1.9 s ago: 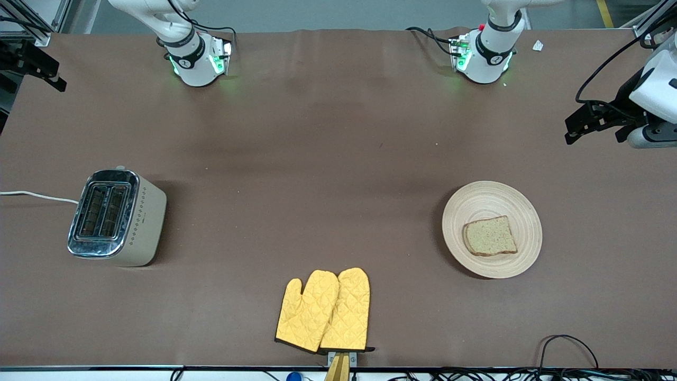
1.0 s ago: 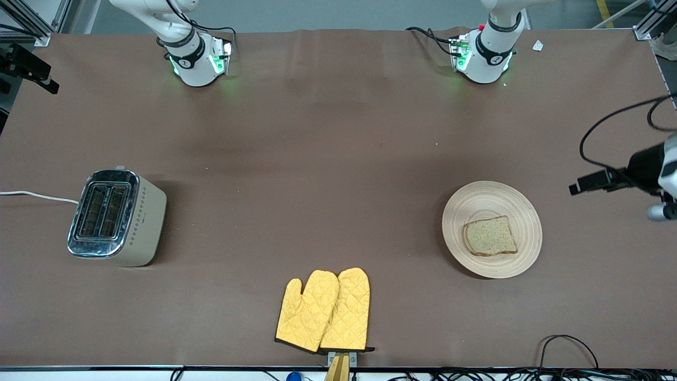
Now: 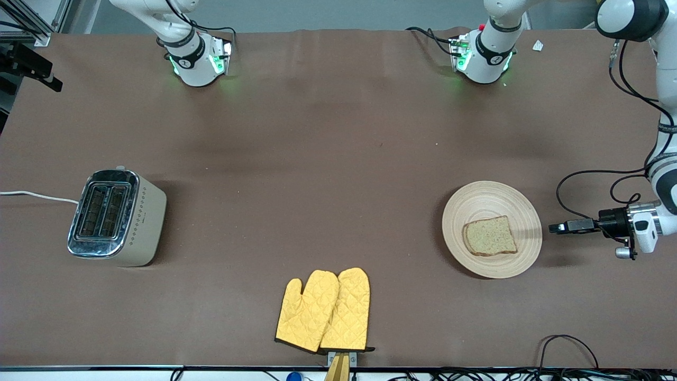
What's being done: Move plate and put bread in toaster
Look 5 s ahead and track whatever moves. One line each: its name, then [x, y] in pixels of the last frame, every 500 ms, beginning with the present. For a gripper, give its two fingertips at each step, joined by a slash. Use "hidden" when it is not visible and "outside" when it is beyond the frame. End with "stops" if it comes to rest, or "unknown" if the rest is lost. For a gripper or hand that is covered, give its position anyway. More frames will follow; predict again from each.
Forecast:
round wooden plate: [492, 230] [492, 230] [486, 229] [481, 228] [437, 218] [391, 210] [351, 204] [313, 199] stops
slice of bread: [490, 236] [490, 236] [484, 236] [478, 235] [434, 226] [387, 217] [348, 212] [311, 206] stops
robot's left gripper: [550, 229]/[557, 231] [531, 231]/[533, 234] [523, 232]/[524, 234] [517, 234]/[517, 234] [474, 232]/[474, 234] [393, 215]/[393, 216] [344, 203]/[345, 204] [340, 208]/[343, 210] [377, 244]/[390, 243] [439, 234]/[464, 229] [515, 196]/[554, 192]
robot's right gripper: [18, 91]/[61, 89] [21, 92]/[64, 88] [20, 92]/[63, 88] [17, 91]/[63, 89] [16, 91]/[63, 89] [20, 93]/[66, 90] [50, 115]/[92, 110] [106, 156]/[142, 151] [163, 180]/[196, 178] [226, 193]/[256, 191] [258, 192]/[286, 190]

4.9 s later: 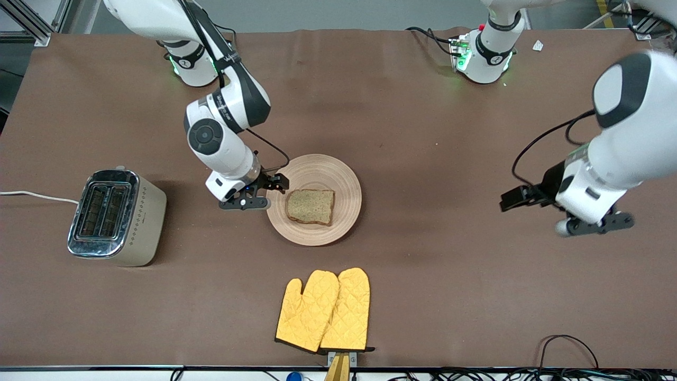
robot's left gripper: [502, 207]/[537, 203] [551, 154]/[597, 152] [570, 136]/[618, 134] [574, 131]/[622, 129] [585, 126]/[633, 123] [589, 127]/[637, 122] [589, 127]/[637, 123] [589, 127]/[636, 123] [589, 128]/[637, 124] stops
robot's right gripper: [254, 193]/[282, 191] [268, 191]/[295, 188] [276, 195]/[303, 193] [279, 198]/[303, 197] [284, 200]/[304, 198] [283, 200]/[303, 199] [286, 200]/[303, 199] [288, 200]/[301, 199] [292, 200]/[300, 199] [299, 196]/[305, 195] [300, 196]/[304, 195]

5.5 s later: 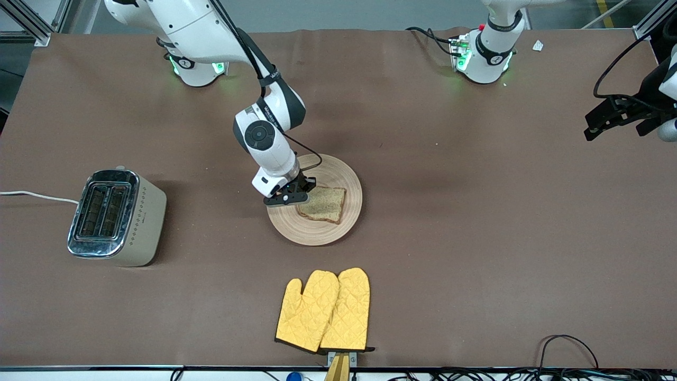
slice of bread: [322, 204] [321, 202] [295, 197] [270, 192] [211, 193] [143, 195] [78, 198] [82, 205] [84, 210] [90, 209] [93, 208]
robot's left gripper: [589, 136]/[637, 132] [589, 138]/[636, 134] [589, 138]/[636, 134] [589, 139]/[636, 135] [584, 144]/[631, 140] [584, 145]/[630, 141] [584, 145]/[630, 141] [584, 147]/[630, 144] [581, 147]/[627, 144] [580, 147]/[625, 144] [588, 148]/[633, 144]
robot's right gripper: [302, 195]/[302, 195] [301, 193]/[301, 193] [288, 189]/[289, 189] [260, 180]/[260, 180] [181, 162]/[182, 162] [77, 164]/[78, 164] [55, 177]/[56, 177] [47, 190]/[48, 190] [55, 192]/[56, 192] [61, 192]/[62, 192] [66, 191]/[67, 191]

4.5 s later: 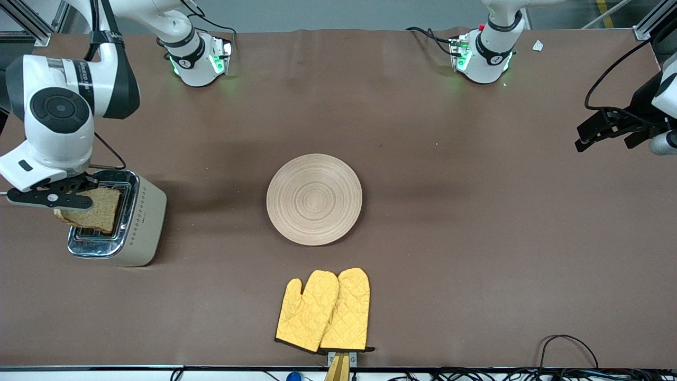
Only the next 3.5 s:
slice of bread: [90, 210] [93, 208] [96, 207] [99, 209] [102, 212] stops
robot's right gripper: [60, 192]/[61, 193] [65, 191]/[66, 191] [70, 191]/[71, 191] [85, 198]/[86, 198] [99, 202]/[100, 202] [99, 204]/[119, 207] [104, 205]/[141, 213] [89, 194]/[127, 201]

